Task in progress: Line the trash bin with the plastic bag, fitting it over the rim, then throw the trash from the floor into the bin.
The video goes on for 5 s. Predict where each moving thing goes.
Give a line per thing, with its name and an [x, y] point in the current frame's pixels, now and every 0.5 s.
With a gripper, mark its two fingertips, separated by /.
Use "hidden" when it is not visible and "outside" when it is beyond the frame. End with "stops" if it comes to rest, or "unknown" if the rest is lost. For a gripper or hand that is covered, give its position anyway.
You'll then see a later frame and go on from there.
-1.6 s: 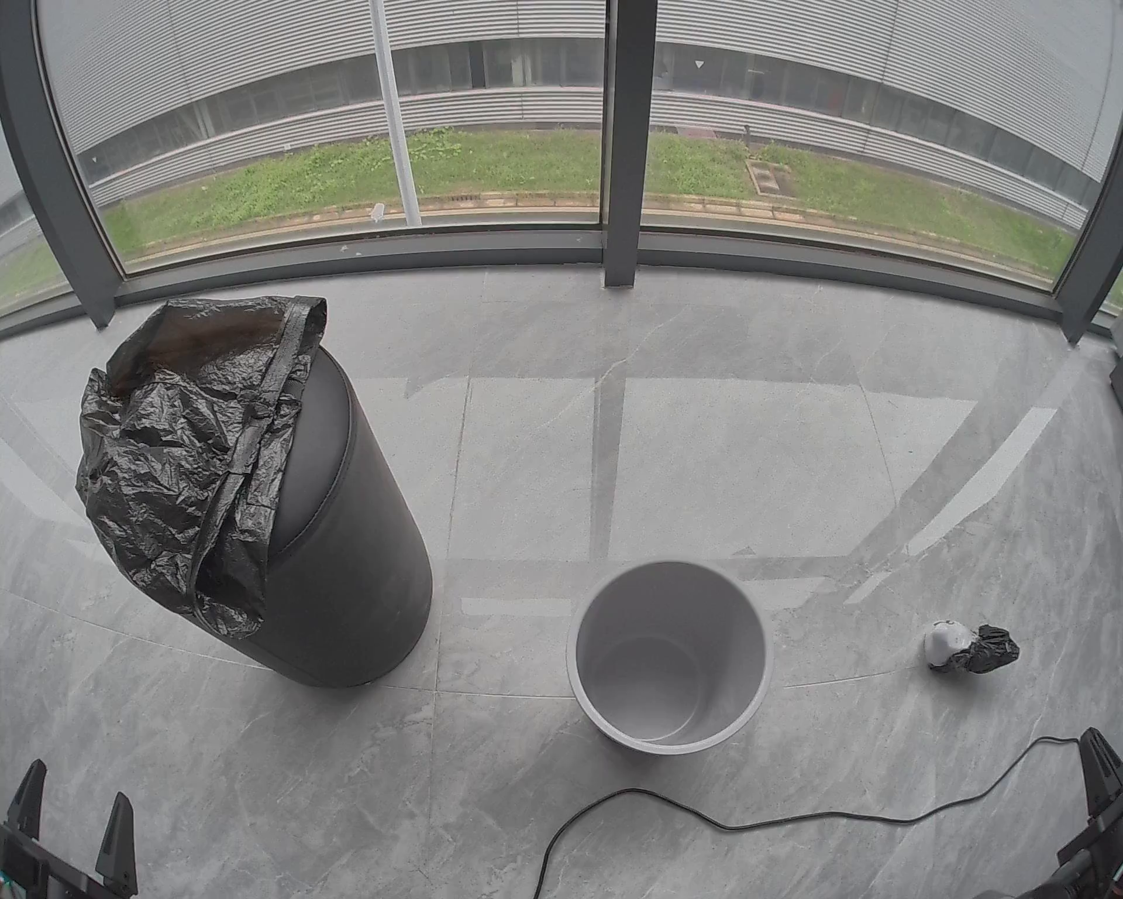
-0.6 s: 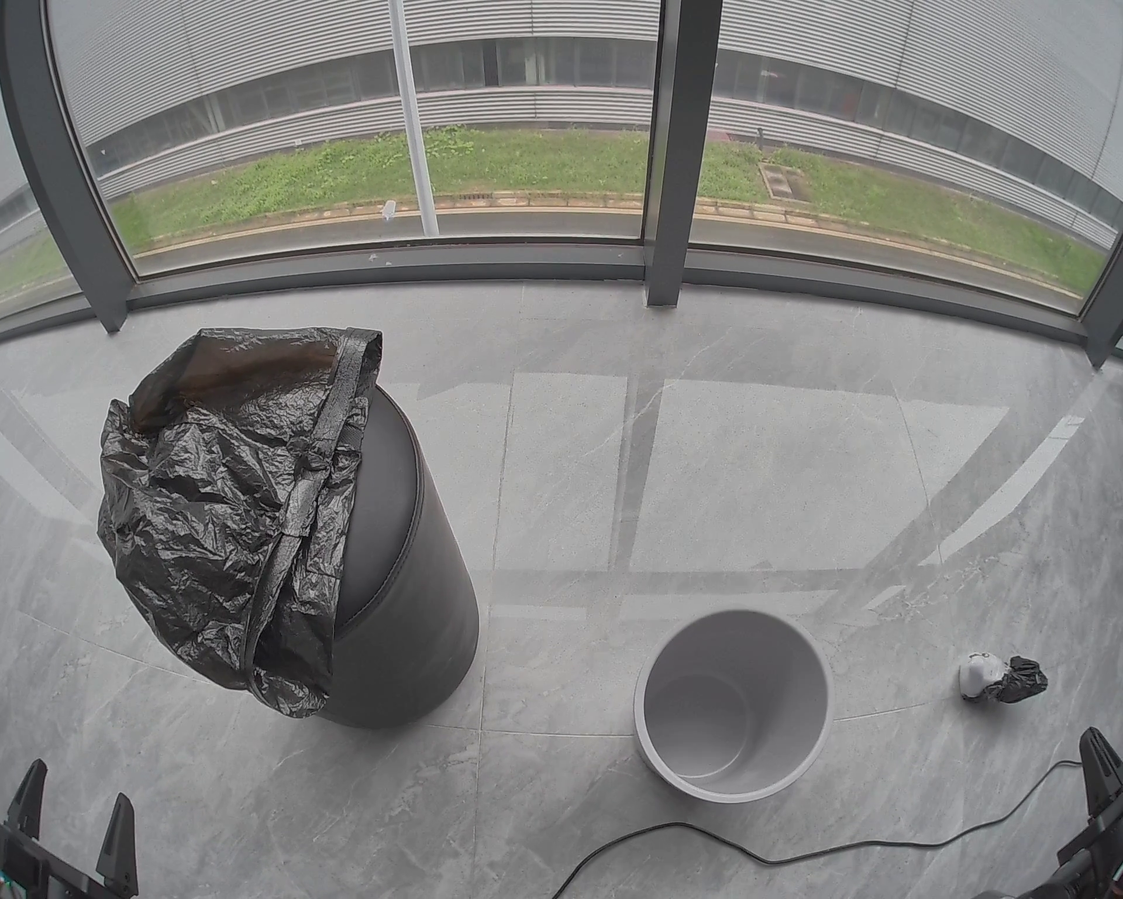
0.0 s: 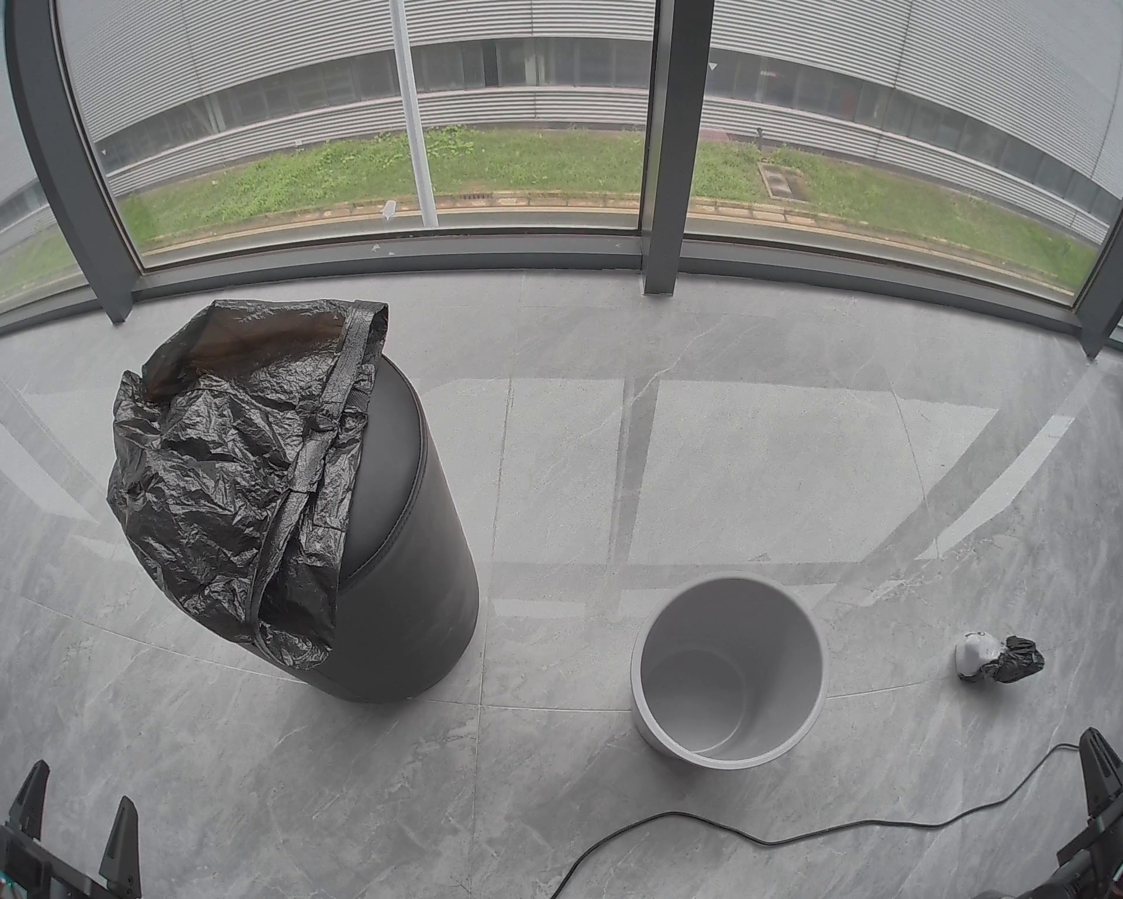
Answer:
black plastic bag: [246, 467] [264, 486] [282, 505] [293, 516] [293, 516] [293, 516] [294, 514] [298, 507] [301, 500] [295, 465] [286, 422]
robot's left gripper: [48, 765]/[127, 801] [50, 765]/[129, 803] [51, 766]/[131, 804] outside/[39, 715] [184, 733]/[255, 769] [292, 691]/[372, 676] [315, 673]/[396, 664] [342, 698]/[348, 698] [323, 620]/[329, 622] [263, 555]/[269, 560] [226, 482]/[232, 487]
robot's right gripper: [1093, 731]/[1095, 729] [1093, 731]/[1096, 729] [1093, 731]/[1095, 729] [1093, 731]/[1095, 729] [1093, 731]/[1096, 729] [1093, 731]/[1096, 729] [1094, 730]/[1096, 729] [1094, 730]/[1096, 729] [1091, 732]/[1094, 730] [1060, 695]/[1117, 646] [943, 439]/[1002, 385]

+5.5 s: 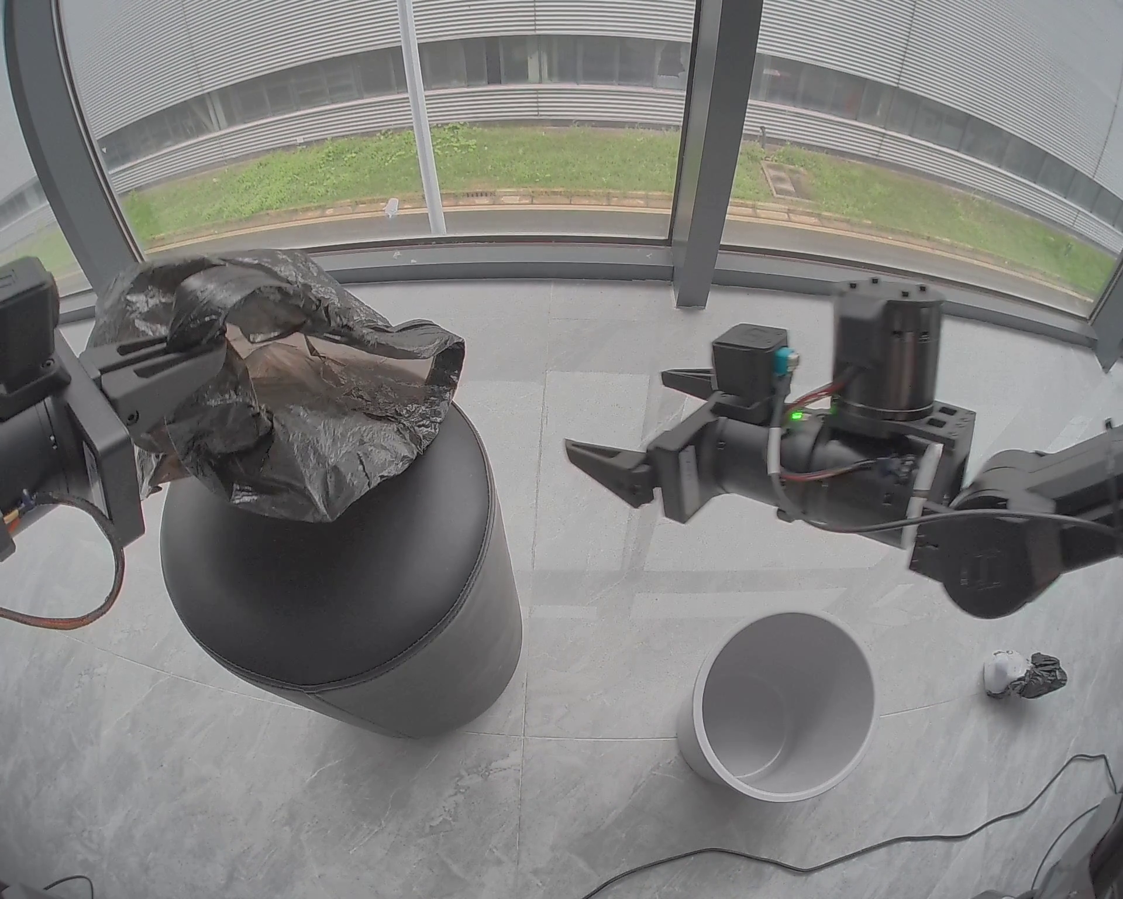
black plastic bag: [277, 379] [290, 372] [284, 385] [290, 388] [339, 409] [453, 485] [584, 498] [666, 527] [672, 581] [679, 636] [663, 659]
robot's left gripper: [211, 336]/[218, 341] [209, 393]/[216, 401] [208, 366]/[214, 374] [209, 357]/[215, 366] [211, 382]/[218, 390] [338, 425]/[343, 432] [488, 335]/[493, 336] [575, 387]/[580, 388] [564, 472]/[569, 474] [522, 560]/[527, 561] [515, 613]/[519, 615]
robot's right gripper: [571, 431]/[664, 369] [489, 420]/[584, 363] [457, 383]/[551, 337] [450, 384]/[540, 342] [515, 405]/[519, 403] [611, 466]/[615, 464] [753, 429]/[757, 427] [799, 572]/[802, 568] [806, 597]/[809, 592] [815, 639]/[818, 635] [818, 673]/[821, 668]

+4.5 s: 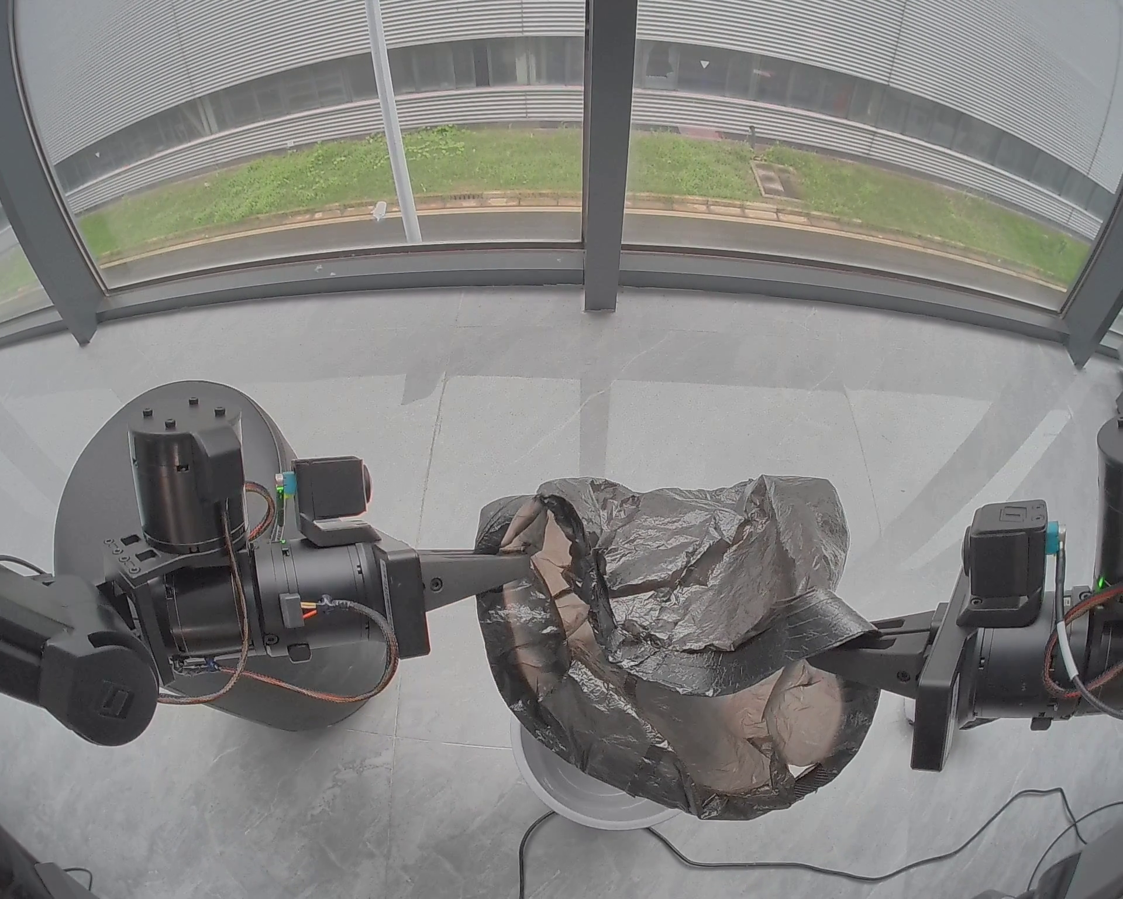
black plastic bag: [679, 636] [663, 659] [638, 681] [597, 675] [611, 655] [642, 651] [637, 628] [628, 654] [625, 669] stops
robot's left gripper: [522, 560]/[527, 561] [515, 613]/[519, 615] [497, 628]/[501, 629] [460, 669]/[463, 670] [538, 615]/[541, 616] [549, 607]/[552, 607] [569, 546]/[572, 547] [519, 651]/[522, 652] [529, 643]/[532, 644] [551, 643]/[555, 645] [567, 632]/[570, 634]
robot's right gripper: [815, 639]/[818, 635] [818, 673]/[821, 668] [742, 683]/[745, 679] [644, 644]/[648, 642] [734, 635]/[737, 633] [729, 598]/[732, 596] [731, 570]/[733, 569] [719, 618]/[722, 616] [732, 639]/[738, 636] [725, 688]/[777, 626] [671, 690]/[711, 612]

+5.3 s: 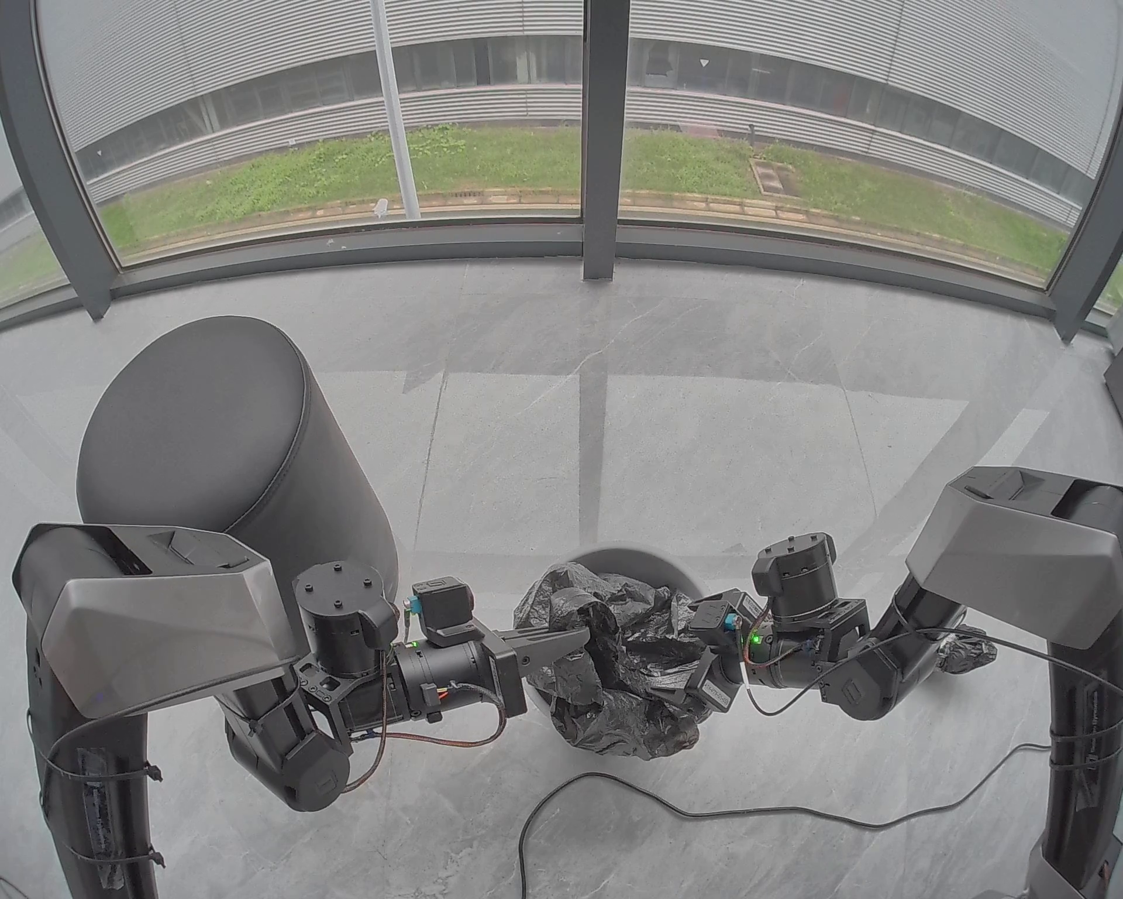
robot's left gripper: [583, 629]/[586, 631] [590, 612]/[593, 614] [586, 611]/[589, 613] [586, 614]/[589, 615] [590, 614]/[593, 615] [590, 609]/[593, 610] [595, 593]/[598, 594] [591, 591]/[595, 593] [583, 606]/[587, 608] [584, 604]/[588, 606] [578, 615]/[581, 616]
robot's right gripper: [652, 679]/[692, 603] [643, 686]/[678, 608] [629, 665]/[667, 581] [617, 628]/[665, 540] [584, 611]/[638, 522] [604, 594]/[659, 513] [599, 618]/[651, 541] [632, 606]/[686, 535] [652, 581]/[708, 512] [667, 552]/[683, 532] [681, 510]/[683, 506]

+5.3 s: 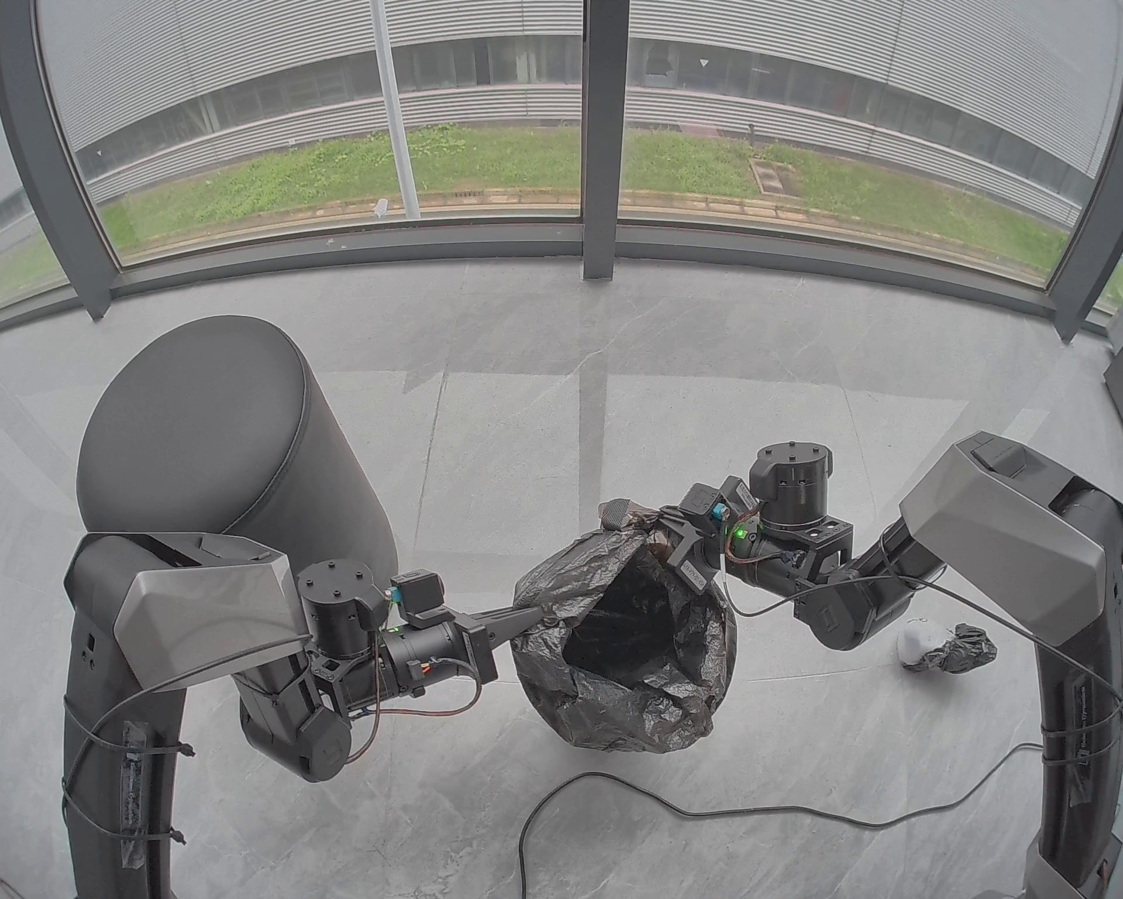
robot's left gripper: [536, 607]/[539, 609] [517, 589]/[523, 590] [493, 565]/[543, 575] [499, 580]/[550, 593] [488, 582]/[538, 594] [454, 580]/[504, 589] [505, 538]/[560, 553] [540, 571]/[599, 597] [517, 589]/[574, 617] [506, 576]/[562, 603] [468, 559]/[523, 583]
robot's right gripper: [662, 509]/[664, 506] [652, 506]/[655, 503] [653, 499]/[655, 495] [643, 480]/[646, 477] [608, 477]/[611, 474] [605, 475]/[608, 472] [584, 517]/[640, 452] [587, 509]/[645, 445] [579, 502]/[639, 436] [601, 512]/[662, 443] [612, 534]/[672, 463]

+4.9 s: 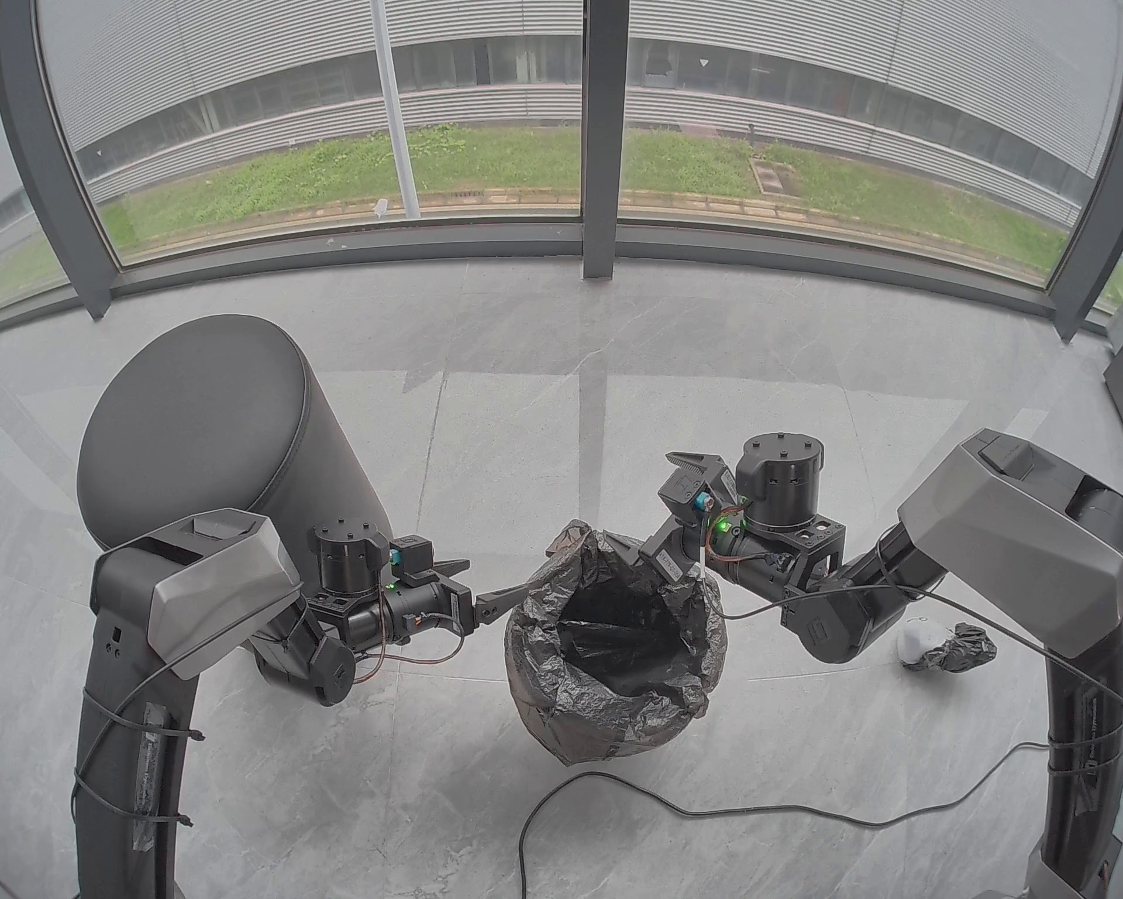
robot's left gripper: [471, 561]/[526, 585] [458, 577]/[512, 599] [467, 603]/[520, 626] [469, 620]/[522, 644] [438, 616]/[495, 641] [441, 549]/[500, 573] [503, 465]/[562, 483] [559, 516]/[615, 536] [557, 508]/[613, 526] [534, 511]/[591, 527] [522, 519]/[577, 534]
robot's right gripper: [609, 525]/[671, 455] [643, 561]/[701, 493] [676, 540]/[735, 475] [678, 539]/[737, 474] [724, 558]/[784, 497] [746, 566]/[805, 510] [736, 557]/[798, 500] [740, 546]/[805, 486] [759, 545]/[826, 482] [773, 555]/[841, 490] [775, 563]/[843, 497]

